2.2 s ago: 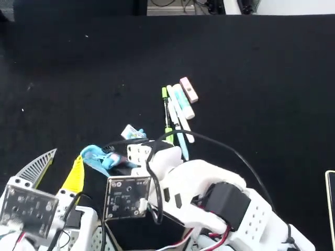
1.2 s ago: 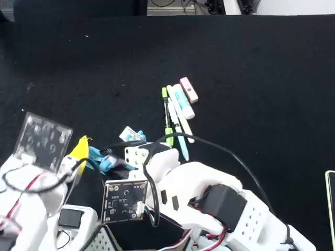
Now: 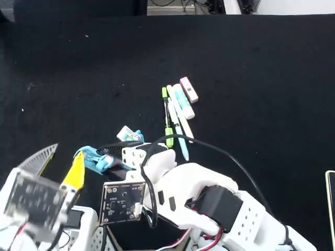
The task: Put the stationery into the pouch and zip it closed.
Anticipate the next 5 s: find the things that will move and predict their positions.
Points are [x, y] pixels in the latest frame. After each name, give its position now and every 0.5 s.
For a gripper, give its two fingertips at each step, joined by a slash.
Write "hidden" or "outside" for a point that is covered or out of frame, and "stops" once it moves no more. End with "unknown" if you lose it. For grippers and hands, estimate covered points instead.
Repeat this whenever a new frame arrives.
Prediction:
light blue zipper pouch: [113, 175] [115, 173] [116, 172] [117, 168] [115, 156] [112, 144] [111, 142] [110, 142] [109, 142] [108, 142] [108, 138]
left gripper: [58, 143]/[82, 151] [66, 138]/[88, 147] [74, 137]/[90, 144] [77, 136]/[84, 140] [73, 127]/[78, 130] [72, 131]/[77, 134] [68, 131]/[85, 135] [66, 132]/[86, 135] [64, 133]/[84, 134] [67, 133]/[82, 135] [73, 132]/[80, 134]
right gripper: [98, 158]/[96, 150] [99, 155]/[97, 148] [101, 153]/[99, 146] [110, 150]/[109, 141] [132, 140]/[134, 127] [130, 139]/[132, 125] [131, 139]/[133, 125] [130, 140]/[132, 127] [128, 141]/[130, 128] [127, 142]/[129, 129] [131, 136]/[134, 124]

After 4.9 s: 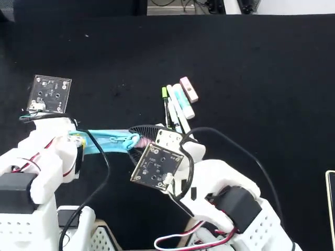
light blue zipper pouch: [107, 142] [113, 122] stops
pink eraser: [189, 90] [189, 90] [189, 90] [189, 90] [189, 90] [189, 90] [189, 90] [189, 90] [189, 90] [191, 92] [200, 102]
left gripper: [73, 134]/[80, 136] [74, 123]/[80, 124] stops
right gripper: [126, 142]/[128, 129] [152, 113]/[156, 105] [160, 118]/[164, 110] [170, 114]/[176, 107] [173, 117]/[181, 109] [175, 116]/[193, 105] [188, 105]/[211, 98] [196, 95]/[216, 92] [187, 89]/[205, 86] [187, 94]/[200, 91] [196, 102]/[208, 99]

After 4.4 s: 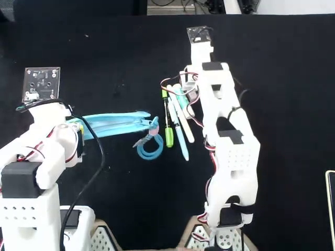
pink eraser: [189, 90] [198, 100] [208, 110] [217, 120] [219, 130] [219, 130] [217, 126] [189, 108] [132, 124] [115, 126] [109, 122]
right gripper: [185, 92]/[199, 89] [194, 100]/[207, 97] [203, 109]/[215, 106] [211, 117]/[222, 115] [213, 126]/[225, 124] [211, 124]/[225, 121] [210, 118]/[220, 115] [178, 101]/[192, 94] [122, 123]/[132, 109] [104, 126]/[114, 112] [98, 122]/[108, 109]

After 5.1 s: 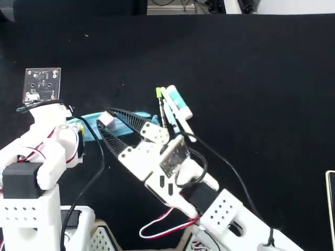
pink eraser: [108, 121] [112, 123] [117, 125] stops
white and teal glue stick: [180, 102] [180, 102] [180, 102] [180, 102] [180, 102] [180, 102] [180, 102] [180, 102] [193, 108] [212, 127] [214, 129]
right gripper: [97, 121]/[107, 109] [128, 106]/[146, 94] [160, 91]/[184, 79] [180, 92]/[207, 82] [183, 100]/[206, 94] [180, 109]/[200, 103] [179, 112]/[196, 106] [176, 107]/[189, 102] [188, 111]/[200, 106] [207, 127]/[219, 123] [207, 125]/[219, 121]

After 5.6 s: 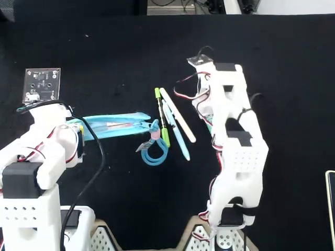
white and teal glue stick: [211, 127] [215, 134] [219, 141] [219, 139] [206, 125] [169, 101] [122, 120] [108, 116] [103, 124] [97, 128] [97, 128]
right gripper: [201, 117]/[215, 112] [205, 124]/[219, 120] [208, 131]/[223, 127] [209, 128]/[222, 123] [195, 117]/[210, 110] [155, 101]/[173, 90] [109, 124]/[125, 106] [95, 119]/[107, 103] [99, 126]/[112, 107] [120, 127]/[138, 105] [164, 130]/[184, 117]

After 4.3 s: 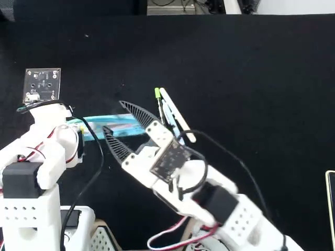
white pen: [178, 115] [178, 115] [178, 115] [179, 114] [193, 117] [213, 125] [214, 130] [214, 130] [214, 129] [219, 128] [210, 119]
right gripper: [103, 126]/[119, 101] [147, 129]/[166, 112] [183, 130]/[203, 121] [183, 127]/[198, 120] [193, 125]/[204, 120] [210, 128]/[219, 124] [203, 116]/[217, 110] [200, 116]/[214, 111] [201, 115]/[211, 111] [208, 111]/[216, 108] [198, 95]/[211, 91]

